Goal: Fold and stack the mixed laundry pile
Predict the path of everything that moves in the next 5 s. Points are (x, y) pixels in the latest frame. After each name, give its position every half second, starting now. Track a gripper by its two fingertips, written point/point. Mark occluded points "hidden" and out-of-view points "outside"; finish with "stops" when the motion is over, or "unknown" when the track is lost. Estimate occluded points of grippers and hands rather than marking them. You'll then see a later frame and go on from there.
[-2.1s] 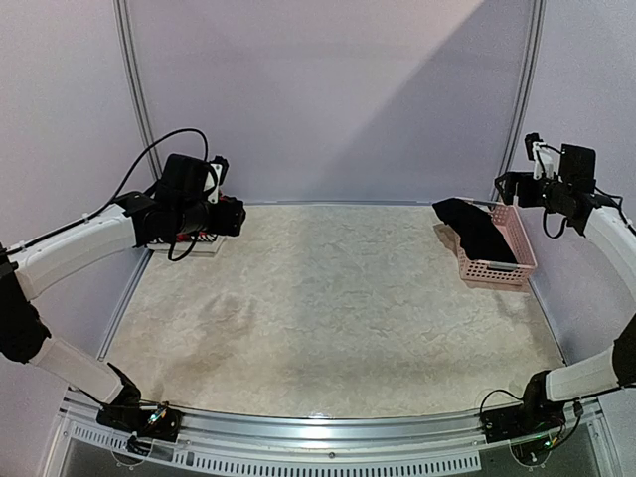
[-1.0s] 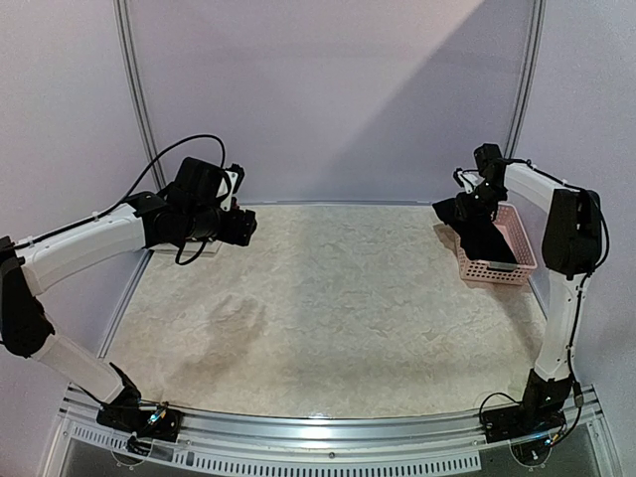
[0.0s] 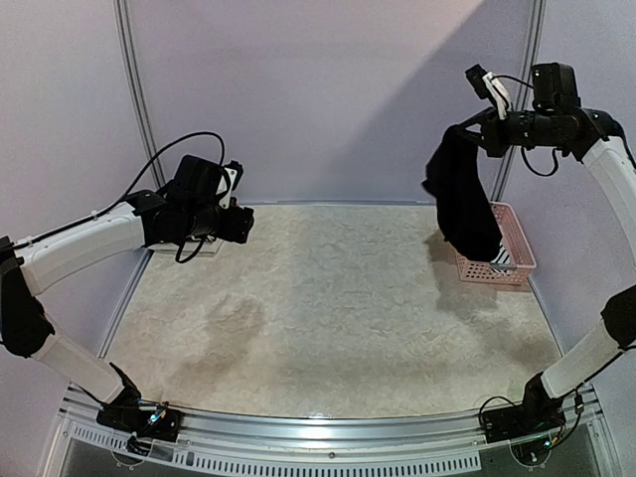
black t-shirt with blue star print: (463, 197) (380, 248) (368, 329) (370, 329) (370, 329) (370, 329) (371, 326) (368, 305) (351, 261) (327, 218) (325, 191)
robot's left gripper: (220, 214)/(253, 223) (217, 206)/(250, 216) (221, 221)/(248, 231) (288, 340)/(297, 362) (311, 428)/(311, 453) (305, 442)/(303, 469) (305, 444)/(305, 446) (288, 349)/(288, 349) (196, 170)/(196, 170) (181, 84)/(181, 84) (154, 58)/(154, 58)
robot's right gripper: (455, 131)/(456, 130) (439, 73)/(440, 72) (458, 209)/(471, 208) (480, 336)/(480, 317) (497, 340)/(491, 318) (493, 338)/(485, 319) (482, 332)/(480, 328) (460, 237)/(460, 236) (472, 108)/(472, 108) (493, 46)/(494, 46) (512, 19)/(513, 18)

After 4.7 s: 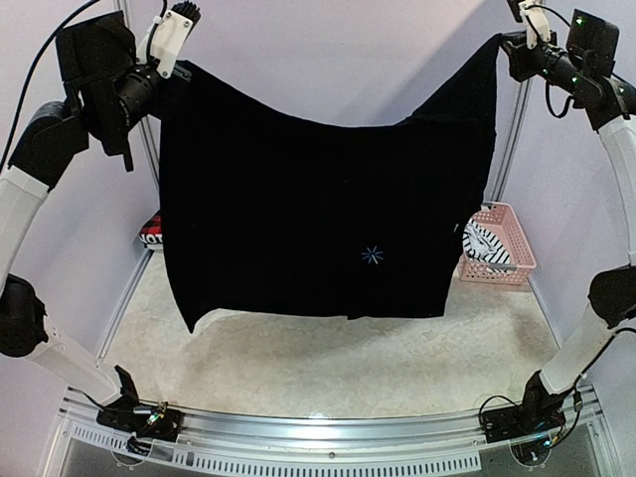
black t-shirt with blue star print: (319, 205) (330, 178) (318, 202) (316, 180) (318, 142) (316, 184) (314, 234) (315, 263) (320, 253) (320, 225) (327, 208)
robot's left gripper: (170, 68)/(170, 68) (137, 38)/(137, 38) (138, 33)/(138, 33) (178, 115)/(178, 115) (130, 49)/(130, 49) outside (95, 2)/(95, 2) (168, 114)/(168, 114) (195, 161)/(195, 161) (147, 69)/(147, 69) (70, 39)/(70, 39)
robot's right gripper: (497, 38)/(498, 38) outside (532, 0)/outside (474, 83)/(475, 82) (516, 17)/(517, 17) outside outside (461, 75)/(462, 75) (448, 130)/(449, 129) (496, 38)/(496, 37) outside

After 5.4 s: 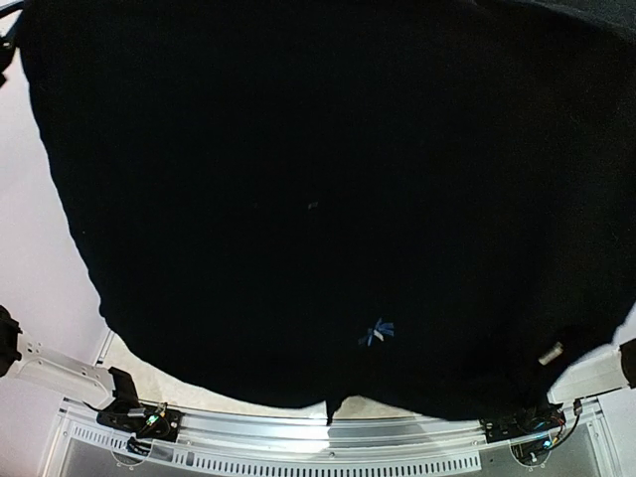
black t-shirt with blue star print: (333, 194) (344, 304) (330, 326) (327, 312) (328, 304) (328, 306) (327, 312) (327, 315) (328, 303) (330, 258) (336, 231)
robot's left gripper: (47, 0)/(47, 0) (188, 148)/(188, 148) (221, 207)/(221, 207) (226, 219)/(226, 219) (211, 213)/(211, 213) (214, 209)/(214, 209) (209, 213)/(209, 213) (205, 216)/(205, 216) (204, 209)/(204, 209) (183, 114)/(183, 114) (142, 67)/(142, 67)
robot's right gripper: outside (461, 131)/(462, 130) (438, 188)/(438, 188) (433, 192)/(434, 192) (434, 154)/(434, 154) (437, 188)/(437, 188) (448, 189)/(449, 188) (446, 225)/(447, 225) (459, 191)/(460, 191) (499, 97)/(499, 97) (563, 6)/(564, 6)

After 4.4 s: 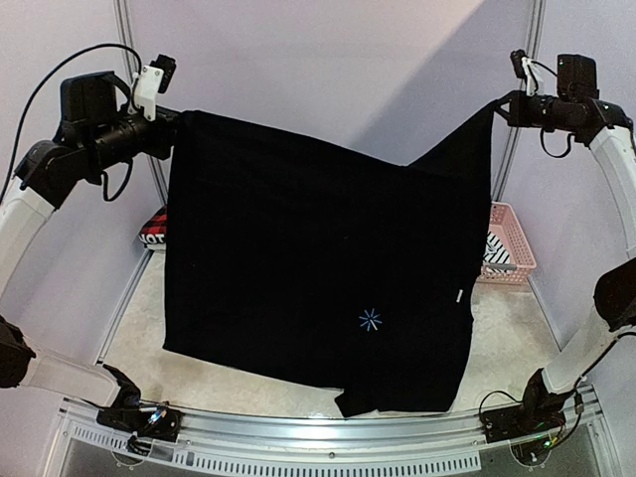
black t-shirt with blue star print: (329, 261) (335, 234) (341, 207) (321, 167) (313, 95) (325, 182) (337, 274) (335, 312) (328, 311) (327, 317) (327, 322)
robot's left gripper: (183, 118)/(183, 118) (148, 72)/(148, 72) (172, 79)/(172, 79) (165, 47)/(165, 47) (55, 26)/(55, 26) (34, 10)/(34, 10) (170, 95)/(170, 95) (202, 196)/(202, 196) (199, 214)/(199, 214) (200, 223)/(200, 223) (196, 221)/(196, 221)
robot's right gripper: (493, 106)/(494, 106) (558, 16)/(559, 16) (522, 33)/(523, 33) (504, 36)/(505, 35) outside outside (502, 45)/(503, 45) (458, 170)/(458, 170) (437, 166)/(438, 166) (442, 194)/(442, 194) (443, 221)/(444, 221)

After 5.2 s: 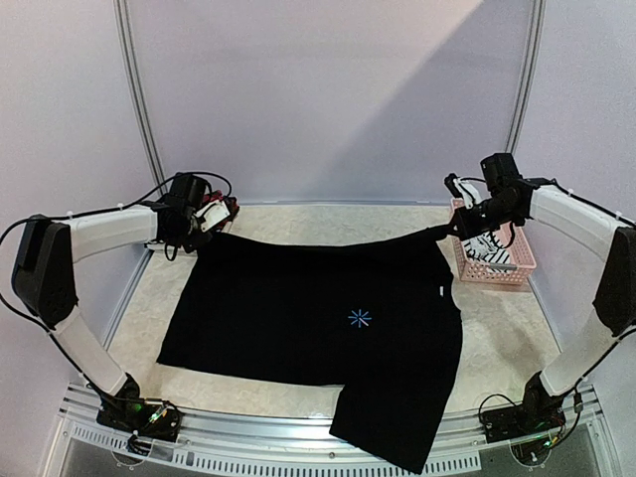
robot's left gripper: (195, 229)/(195, 229) (196, 236)/(196, 236) (196, 246)/(196, 246) (183, 243)/(186, 251) (180, 204)/(197, 224) (206, 267)/(226, 273) (200, 284)/(219, 290) (192, 270)/(212, 277) (245, 226)/(267, 234) (251, 242)/(272, 250) (252, 241)/(272, 249)
robot's right gripper: (447, 231)/(448, 230) (443, 238)/(444, 238) (437, 262)/(438, 261) (424, 286)/(429, 284) (425, 253)/(433, 246) (417, 280)/(427, 273) (422, 284)/(432, 277) (430, 288)/(442, 280) (420, 303)/(429, 288) (404, 319)/(412, 304) (408, 309)/(409, 306)

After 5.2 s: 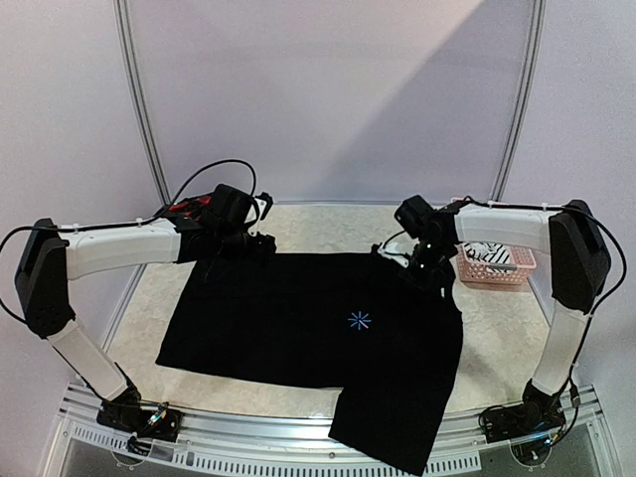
robot's left gripper: (253, 242)/(274, 250) (256, 243)/(277, 250) (258, 243)/(278, 250) (258, 242)/(278, 250) (258, 243)/(278, 250) (259, 242)/(279, 250) (259, 242)/(279, 250) (279, 255)/(297, 262) (340, 308)/(363, 305) (359, 313)/(377, 306) (366, 315)/(382, 307)
robot's right gripper: (405, 289)/(407, 286) (415, 279)/(422, 270) (403, 289)/(406, 282) (398, 294)/(401, 287) (399, 295)/(400, 292) (395, 292)/(396, 291) (375, 325)/(376, 320) (389, 290)/(396, 282) (430, 272)/(442, 266) (427, 283)/(434, 281) (431, 288)/(432, 288)

